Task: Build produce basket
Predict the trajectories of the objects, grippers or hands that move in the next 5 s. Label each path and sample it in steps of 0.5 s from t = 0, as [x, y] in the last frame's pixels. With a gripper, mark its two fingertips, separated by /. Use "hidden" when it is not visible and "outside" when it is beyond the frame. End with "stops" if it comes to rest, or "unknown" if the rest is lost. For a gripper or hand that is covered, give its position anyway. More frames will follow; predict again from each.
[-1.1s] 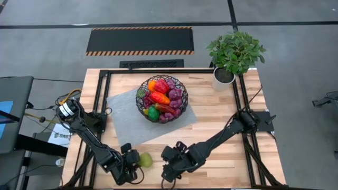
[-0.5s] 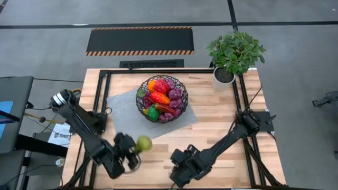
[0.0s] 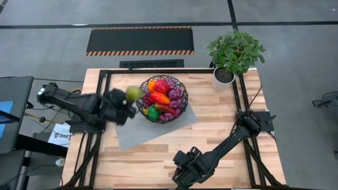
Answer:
green pear: [135, 93] [139, 97] [142, 100] [143, 103] [142, 105] [143, 105] [141, 103] [141, 101] [141, 98] stops
robot's left gripper: [128, 99]/[133, 101] [135, 92]/[140, 94] [138, 107]/[141, 110] [141, 109]/[141, 113] [140, 108]/[139, 112] [144, 111]/[143, 115] [143, 109]/[143, 114] [140, 107]/[139, 114] [131, 113]/[132, 120] [127, 116]/[130, 122] [123, 106]/[129, 112]
robot's right gripper: [177, 170]/[184, 160] [178, 169]/[184, 160] [167, 152]/[174, 143] [141, 124]/[149, 115] [137, 120]/[145, 110] [136, 116]/[143, 107] [140, 112]/[141, 110] [140, 109]/[142, 107] [144, 98]/[146, 98] [142, 108]/[144, 108] [141, 107]/[148, 106]

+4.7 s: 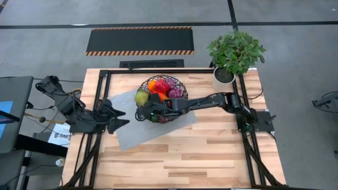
robot's left gripper: [126, 114]/[129, 121] [123, 111]/[130, 116] [122, 108]/[123, 114] [114, 96]/[112, 106] [121, 113]/[115, 121] [129, 122]/[124, 130] stops
robot's right gripper: [142, 108]/[146, 107] [140, 109]/[146, 107] [161, 101]/[164, 95] [200, 88]/[203, 81] [214, 105]/[212, 101] [211, 110]/[211, 106] [208, 115]/[210, 110] stops

